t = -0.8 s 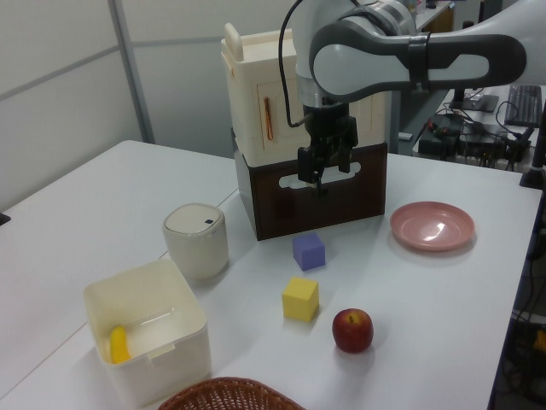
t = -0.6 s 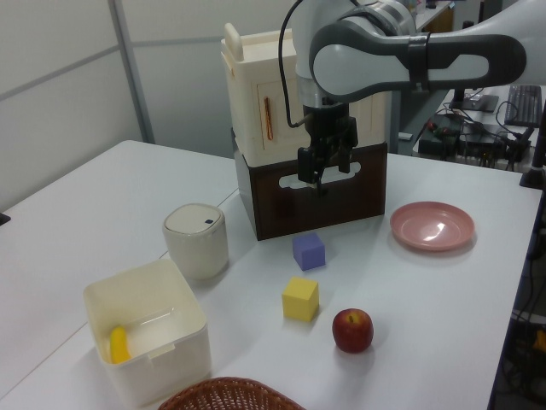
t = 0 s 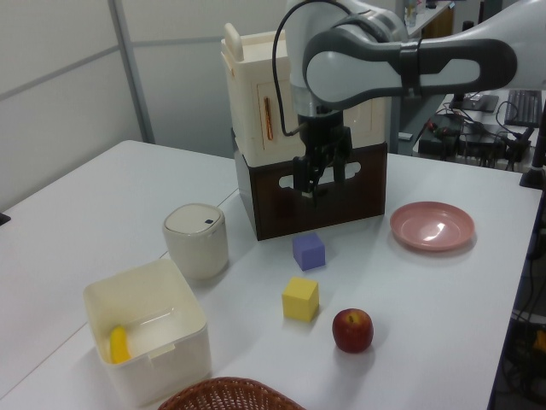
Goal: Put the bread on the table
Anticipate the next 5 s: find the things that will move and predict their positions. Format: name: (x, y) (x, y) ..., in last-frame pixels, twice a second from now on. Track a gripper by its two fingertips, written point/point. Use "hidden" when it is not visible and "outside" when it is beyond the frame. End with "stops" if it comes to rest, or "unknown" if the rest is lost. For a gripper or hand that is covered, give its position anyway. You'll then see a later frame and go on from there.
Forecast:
orange striped bread roll: hidden hidden hidden hidden hidden hidden hidden (247, 398) (267, 336) (285, 319) (259, 357)
gripper: (340, 182)/(314, 205) (310, 223)/(287, 251) (289, 277)/(263, 310) (269, 351)/(243, 394) (259, 391)/outside (252, 398)/outside outside (251, 406)/outside (266, 325)/(255, 339) (303, 246)/(289, 260) (347, 188)/(322, 208)

